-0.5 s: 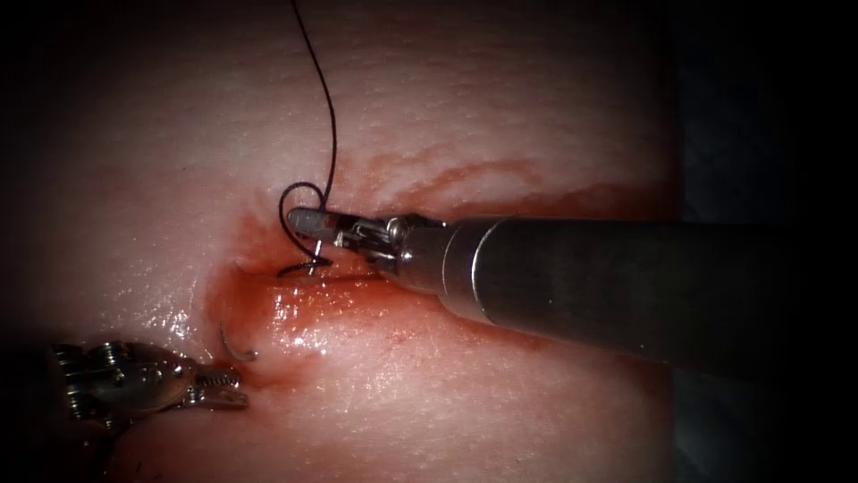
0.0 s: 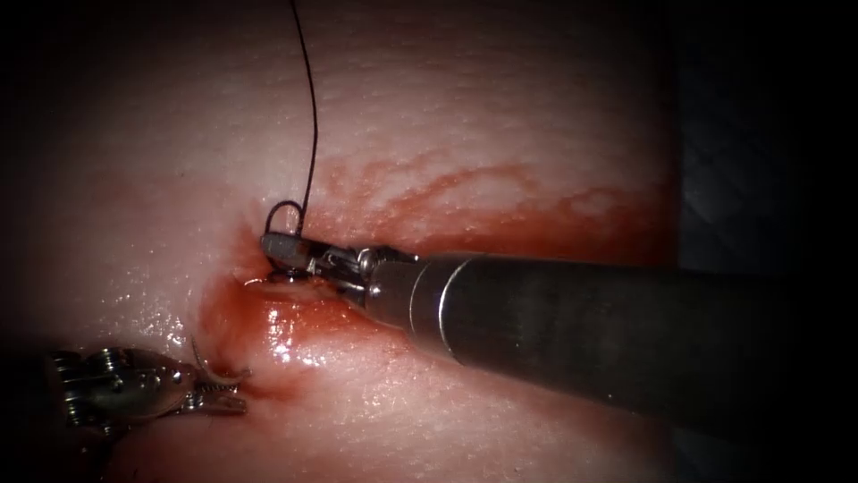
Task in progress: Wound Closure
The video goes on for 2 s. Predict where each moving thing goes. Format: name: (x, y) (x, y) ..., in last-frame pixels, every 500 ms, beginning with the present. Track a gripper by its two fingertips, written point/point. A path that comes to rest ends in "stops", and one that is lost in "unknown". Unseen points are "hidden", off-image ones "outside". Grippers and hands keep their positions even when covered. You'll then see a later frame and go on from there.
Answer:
curved suture needle: (248, 339) (235, 361) stops
left gripper: (239, 388)/(247, 407) (236, 384)/(247, 411) (235, 380)/(245, 408) (233, 376)/(243, 405) (232, 372)/(241, 402)
right gripper: (263, 240)/(267, 252) (264, 260)/(272, 275) stops

